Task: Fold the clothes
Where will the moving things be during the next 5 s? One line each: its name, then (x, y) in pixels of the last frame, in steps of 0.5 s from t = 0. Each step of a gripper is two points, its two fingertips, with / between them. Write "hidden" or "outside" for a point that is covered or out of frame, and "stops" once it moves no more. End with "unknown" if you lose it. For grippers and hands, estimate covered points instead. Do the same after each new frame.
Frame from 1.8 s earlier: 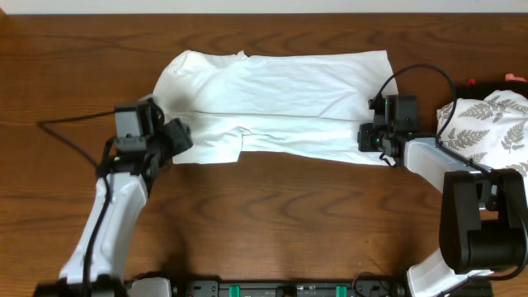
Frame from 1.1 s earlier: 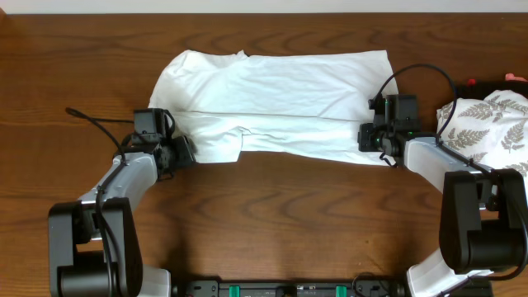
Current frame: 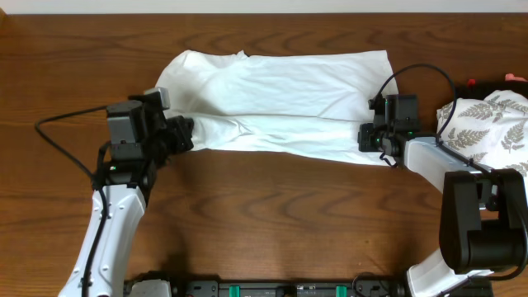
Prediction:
white t-shirt: (276, 105) (276, 105) (276, 105) (276, 105) (276, 105) (276, 105) (276, 106) (277, 107) (281, 108) (285, 110) (286, 110)
robot's left gripper: (190, 120)/(191, 120) (186, 105)/(186, 105) (209, 96)/(209, 96) (228, 104)/(228, 104) (246, 108)/(247, 108) (251, 123)/(267, 122) (231, 118)/(249, 115) (214, 120)/(233, 117) (214, 120)/(233, 117) (201, 122)/(221, 118) (191, 130)/(212, 126)
robot's right gripper: (362, 136)/(368, 136) (362, 136)/(368, 136) (360, 136)/(368, 136) (357, 137)/(368, 137) (357, 137)/(368, 138) (357, 138)/(368, 138) (341, 142)/(353, 141) (348, 139)/(362, 138) (351, 150)/(364, 149) (372, 150)/(387, 150) (378, 150)/(393, 151)

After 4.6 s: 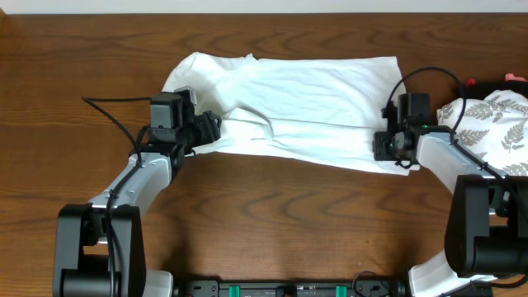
robot's left gripper: (200, 122)/(220, 118) (189, 132)/(209, 127) (174, 139)/(191, 133) (166, 142)/(181, 135) (146, 129)/(165, 120) (170, 122)/(192, 117) (190, 129)/(214, 127) (187, 135)/(209, 131) stops
robot's right gripper: (377, 150)/(392, 150) (378, 150)/(393, 151) (378, 151)/(393, 151) (378, 152)/(393, 153) (378, 153)/(393, 153) (376, 148)/(397, 149) (331, 135)/(352, 126) (273, 163)/(291, 145) (260, 165)/(276, 147) (257, 162)/(272, 145) (252, 165)/(266, 148)

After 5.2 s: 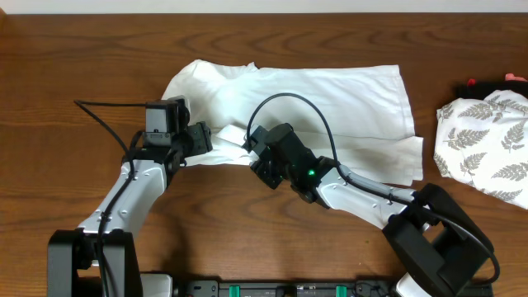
robot's left gripper: (187, 135)/(209, 131) (187, 135)/(209, 131) (187, 135)/(209, 131) (187, 135)/(209, 131) (189, 135)/(212, 131) (190, 126)/(216, 122) (211, 126)/(224, 126) (214, 131)/(233, 137) (215, 122)/(234, 134) (223, 122)/(228, 125) (225, 120)/(226, 120)
robot's right gripper: (251, 163)/(263, 150) (255, 161)/(261, 154) (252, 149)/(252, 149) (246, 132)/(246, 132) (240, 122)/(240, 122) (241, 124)/(241, 124) (244, 122)/(244, 122) (245, 121)/(245, 121) (245, 121)/(245, 121) (245, 121)/(245, 121) (235, 132)/(256, 113)

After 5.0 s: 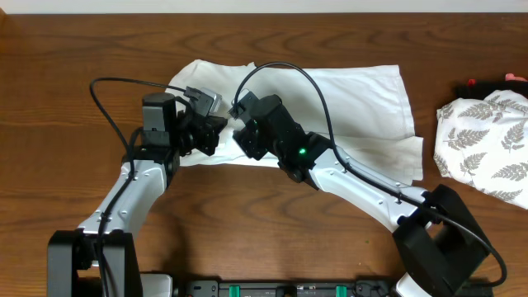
robot's left gripper: (225, 120)/(226, 120) (222, 128)/(224, 129) (220, 130)/(241, 146) (212, 125)/(233, 142) (221, 130)/(236, 144) (235, 138)/(237, 139) (228, 124)/(229, 125) (220, 118)/(221, 118) (219, 107)/(221, 108) (219, 102)/(221, 102) (204, 96)/(239, 110)
robot's right gripper: (235, 132)/(256, 113) (240, 147)/(269, 120) (268, 141)/(299, 118) (274, 139)/(306, 118) (274, 139)/(306, 118) (274, 138)/(306, 118) (266, 145)/(297, 125) (242, 157)/(264, 131) (241, 153)/(267, 128) (245, 140)/(277, 124) (243, 139)/(274, 123)

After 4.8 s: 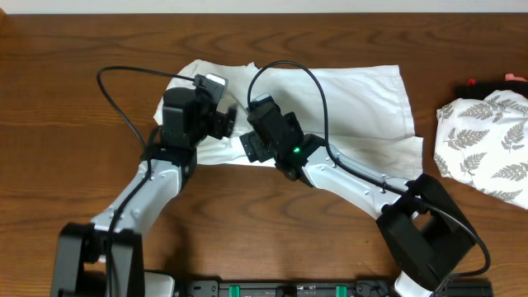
robot's left gripper: (204, 92)/(238, 107) (157, 115)/(194, 111) (161, 136)/(194, 124) (174, 149)/(205, 137) (173, 149)/(204, 137) (173, 150)/(204, 138) (172, 151)/(204, 139) stops
robot's right gripper: (248, 137)/(280, 123) (246, 133)/(257, 125) (221, 130)/(221, 130) (219, 134)/(219, 134) (223, 136)/(223, 136) (237, 136)/(237, 136) (277, 109)/(277, 109) (258, 84)/(258, 84) (229, 128)/(229, 128) (263, 115)/(264, 115) (287, 106)/(294, 105)

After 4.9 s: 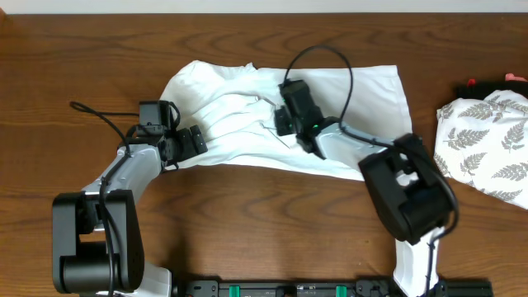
white t-shirt: (284, 120) (280, 124) (278, 125) (278, 125) (278, 125) (276, 128) (279, 137) stops
robot's left gripper: (169, 153)/(201, 141) (166, 160)/(199, 151) (157, 140)/(194, 131) (181, 145)/(215, 141) (182, 159)/(216, 156) (181, 165)/(216, 161) (180, 171)/(215, 167) (172, 125)/(210, 123) (143, 89)/(180, 81) (158, 70)/(190, 74) (171, 78)/(192, 84)
robot's right gripper: (283, 111)/(287, 110) (330, 110)/(340, 108) (367, 148)/(379, 149) (373, 157)/(379, 157) (370, 170)/(377, 170) (371, 181)/(378, 182) (374, 199)/(382, 202) (365, 172)/(378, 176) (377, 110)/(402, 113) (379, 98)/(401, 101) (379, 103)/(399, 105)

